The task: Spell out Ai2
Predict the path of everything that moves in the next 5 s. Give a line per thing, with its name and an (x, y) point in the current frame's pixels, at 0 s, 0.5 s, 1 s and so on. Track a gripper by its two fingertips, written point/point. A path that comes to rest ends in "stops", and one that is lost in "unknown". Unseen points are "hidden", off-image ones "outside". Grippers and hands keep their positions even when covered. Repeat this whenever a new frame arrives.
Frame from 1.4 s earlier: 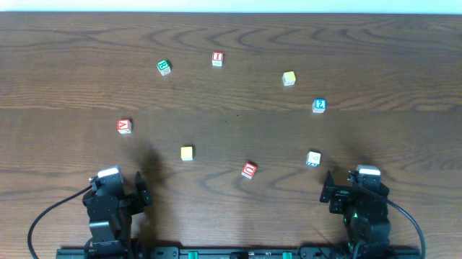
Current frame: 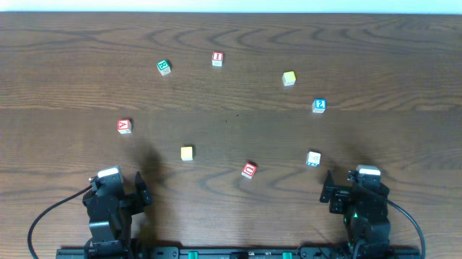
robot's right gripper: (329, 172)/(367, 175) (329, 172)/(367, 175) (329, 170)/(368, 174) (322, 147)/(348, 151) (312, 105)/(334, 111) (262, 7)/(290, 6) (208, 5)/outside (190, 30)/(217, 27) (200, 44)/(225, 44) (202, 52)/(225, 52) (204, 60)/(223, 60)

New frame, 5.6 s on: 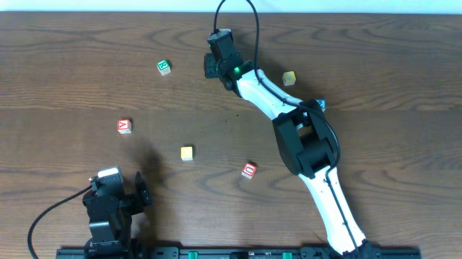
robot's right gripper: (209, 61)/(220, 61) (212, 60)/(220, 60) (216, 62)/(224, 61) (235, 59)/(244, 59) (227, 85)/(236, 84) (232, 95)/(240, 95) (228, 115)/(236, 116) (231, 115)/(239, 116) (232, 116)/(240, 117) (234, 115)/(242, 116) (231, 115)/(244, 115)

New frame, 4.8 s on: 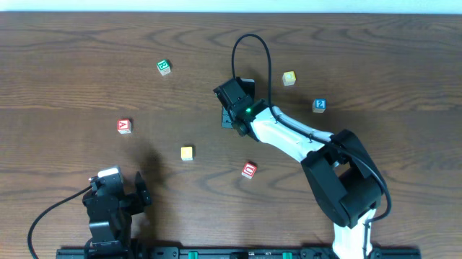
robot's right gripper: (232, 115)/(243, 115) (231, 115)/(244, 116) (233, 114)/(244, 115) (230, 113)/(250, 115) (266, 66)/(303, 74) (264, 105)/(275, 105) (253, 113)/(253, 113) (251, 112)/(251, 112) (250, 113)/(250, 113) (268, 113)/(268, 113) (313, 98)/(318, 99)

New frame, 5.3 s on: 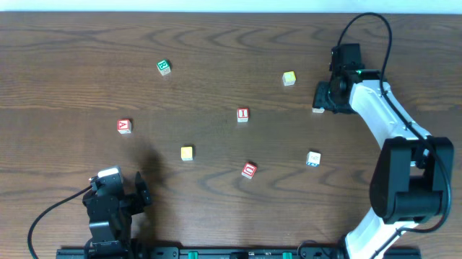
robot's right gripper: (318, 99)/(336, 103) (312, 104)/(330, 106) (311, 106)/(326, 107) (311, 105)/(318, 105) (261, 83)/(269, 83) (248, 105)/(256, 106) (254, 107)/(262, 107) (254, 110)/(262, 110) (252, 111)/(259, 111) stops

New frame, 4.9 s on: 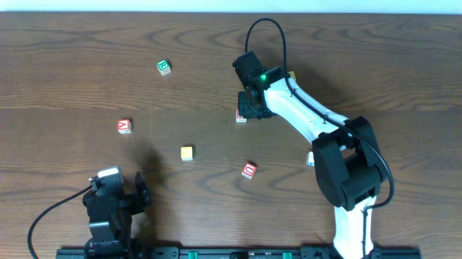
robot's right gripper: (250, 112)/(259, 112) (249, 113)/(260, 113) (249, 111)/(261, 111) (263, 102)/(270, 102) (267, 110)/(267, 110) (263, 112)/(263, 112) (258, 112)/(258, 112) (266, 111)/(266, 111) (302, 119)/(302, 119) (298, 146)/(330, 157) (298, 142)/(334, 155)

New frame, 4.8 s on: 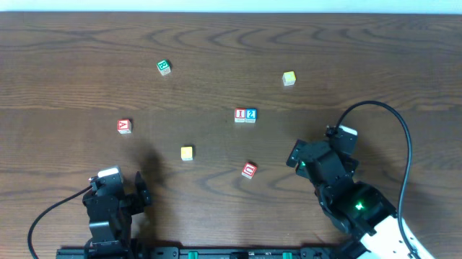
robot's left gripper: (102, 181)/(138, 174) (102, 181)/(138, 174) (101, 180)/(137, 172) (92, 159)/(131, 151) (84, 124)/(124, 120) (97, 103)/(132, 105) (105, 107)/(136, 119) (106, 114)/(139, 117) (113, 124)/(144, 124) (116, 129)/(144, 129) (119, 126)/(135, 126)

